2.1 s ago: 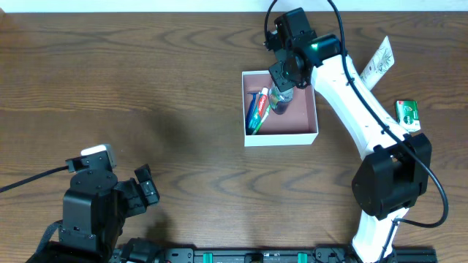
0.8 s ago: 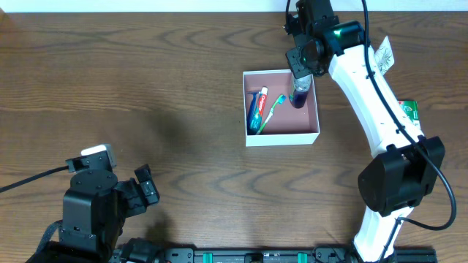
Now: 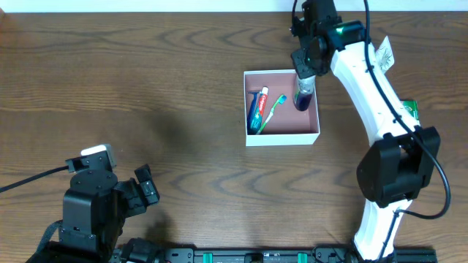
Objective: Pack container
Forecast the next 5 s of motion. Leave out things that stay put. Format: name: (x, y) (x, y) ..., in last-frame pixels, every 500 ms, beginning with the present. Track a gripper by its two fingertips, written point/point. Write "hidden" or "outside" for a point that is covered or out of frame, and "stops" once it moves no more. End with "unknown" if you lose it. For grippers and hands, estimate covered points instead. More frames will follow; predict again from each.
white lotion tube: (376, 67) (376, 67) (376, 67) (376, 67) (376, 67) (376, 67) (373, 69) (365, 75) (358, 81) (327, 86) (317, 90)
robot's right gripper: (303, 67)/(312, 63) (300, 69)/(312, 65) (297, 72)/(316, 65) (314, 42)/(342, 33) (389, 42)/(419, 42) (376, 49)/(401, 48) (382, 57)/(382, 57) (390, 57)/(390, 57) (384, 76)/(384, 76) (337, 73)/(337, 73) (326, 77)/(326, 77)

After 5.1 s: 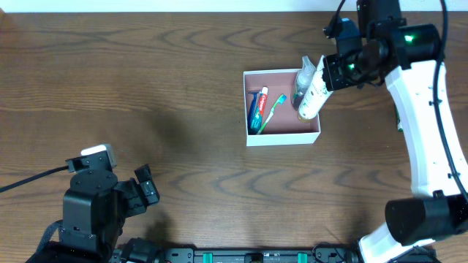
white lotion tube: (316, 91) (311, 96) (310, 98) (309, 99) (308, 102) (306, 105) (306, 106) (307, 106) (310, 103) stops
robot's right gripper: (325, 77)/(325, 77) (318, 81)/(318, 81) (316, 87)/(316, 87) (312, 85)/(315, 85) (313, 85)/(313, 85) (312, 92)/(314, 92) (318, 86)/(318, 86) (318, 86)/(318, 86) (320, 85)/(320, 85) (318, 83)/(318, 83) (319, 87)/(319, 87)

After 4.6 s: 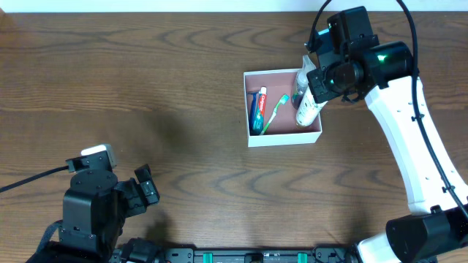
robot's right gripper: (319, 84)/(319, 84) (319, 88)/(319, 88) (316, 89)/(316, 89) (309, 87)/(320, 84) (307, 69)/(335, 61) (400, 70)/(446, 76) (399, 82)/(439, 85) (394, 95)/(430, 97) (394, 111)/(428, 113) (390, 117)/(423, 119) (388, 120)/(418, 122)

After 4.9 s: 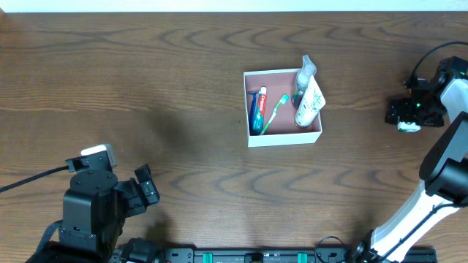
green and white soap pack: (407, 116) (408, 116) (410, 107) (413, 93) (389, 53) (308, 41) (273, 58) (273, 76) (274, 93) (275, 98) (276, 102)
robot's right gripper: (387, 120)/(418, 122) (388, 121)/(417, 123) (396, 120)/(410, 121) (403, 105)/(416, 107) (382, 56)/(395, 57) (299, 48)/(314, 43) (265, 65)/(281, 61) (261, 85)/(276, 82) (269, 96)/(283, 94) (270, 106)/(284, 104) (272, 106)/(288, 104)

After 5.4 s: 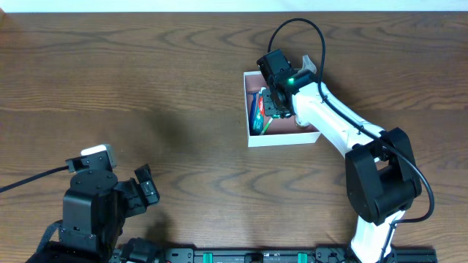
green and white soap pack: (276, 103) (284, 115) stops
robot's right gripper: (272, 105)/(289, 103) (273, 105)/(291, 102) (266, 98)/(287, 95) (282, 42)/(317, 37) (400, 69)/(450, 82) (372, 112)/(415, 127) (365, 128)/(406, 145) (361, 118)/(402, 131) (359, 118)/(399, 126) (343, 143)/(380, 142) (327, 154)/(363, 146)

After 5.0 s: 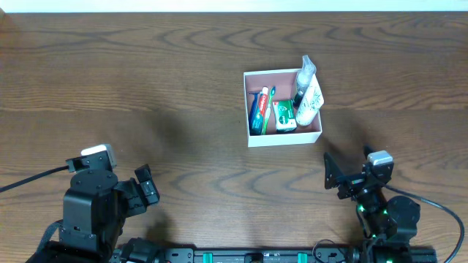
robot's left gripper: (102, 179)/(147, 167) (102, 179)/(147, 167) (102, 179)/(147, 167) (102, 179)/(147, 167) (102, 179)/(147, 167) (102, 179)/(147, 167) (102, 179)/(147, 167) (102, 179)/(147, 167) (102, 179)/(147, 167) (105, 166)/(150, 158) (128, 149)/(167, 148)
robot's right gripper: (327, 154)/(363, 146) (329, 154)/(366, 145) (330, 153)/(368, 143) (330, 152)/(368, 143) (330, 152)/(368, 143) (335, 150)/(373, 143) (341, 148)/(380, 144) stops

